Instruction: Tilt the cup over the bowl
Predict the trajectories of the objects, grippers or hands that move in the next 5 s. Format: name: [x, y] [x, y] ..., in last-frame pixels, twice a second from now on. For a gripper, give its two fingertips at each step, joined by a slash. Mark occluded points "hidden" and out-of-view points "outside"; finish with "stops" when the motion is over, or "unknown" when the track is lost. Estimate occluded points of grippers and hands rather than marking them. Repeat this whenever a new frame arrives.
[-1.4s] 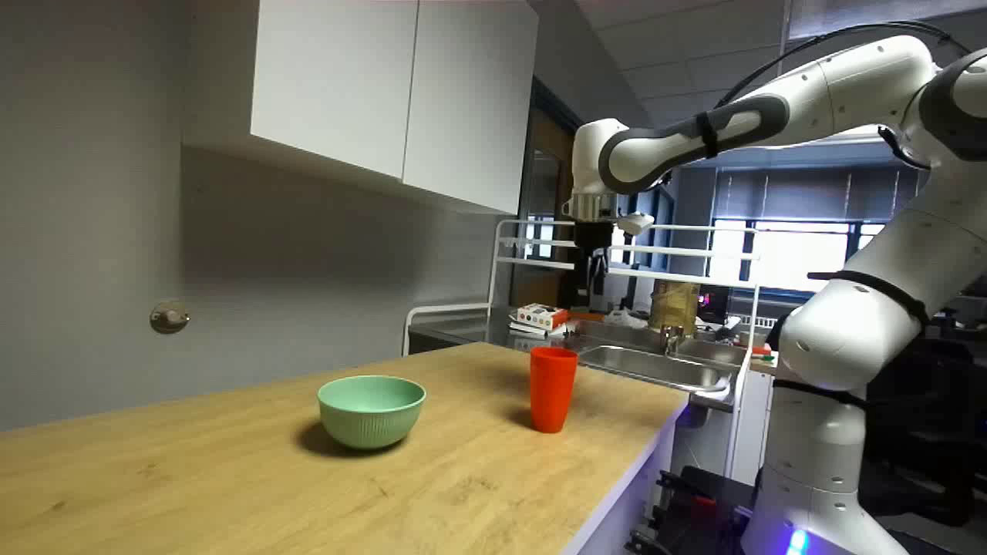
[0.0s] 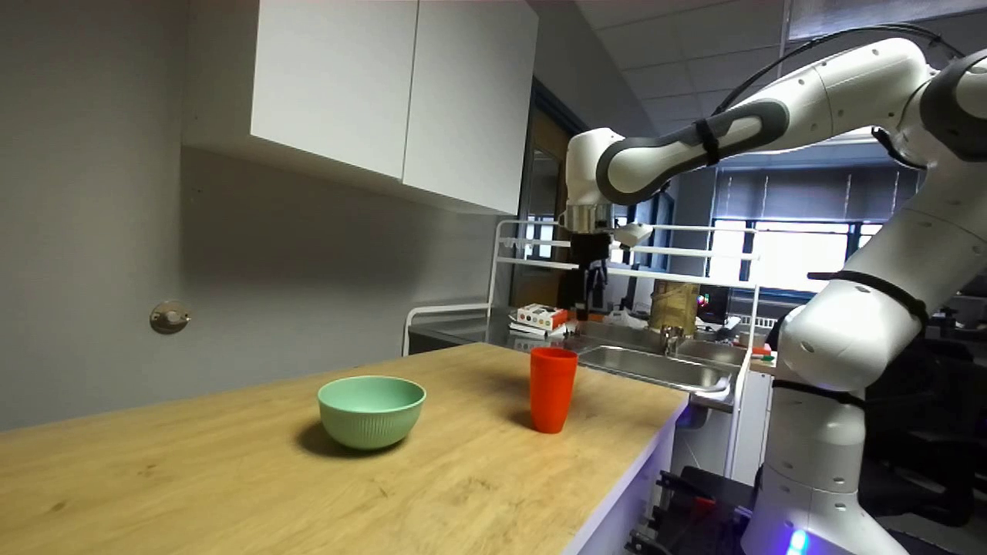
red plastic cup: [552, 388] [552, 388] [552, 388] [545, 387] [540, 378] [524, 360] [484, 347] [450, 350] [429, 351] [417, 337] [413, 315]
gripper: [593, 305]/[580, 318] [578, 324]/[560, 337] [560, 349]/[546, 360] [552, 374]/[549, 376] [551, 366]/[550, 367] [539, 332]/[537, 333] [498, 319]/[496, 320] [458, 330]/[457, 332] [435, 325]/[434, 327] [417, 312]/[416, 314] [411, 291]/[411, 294]

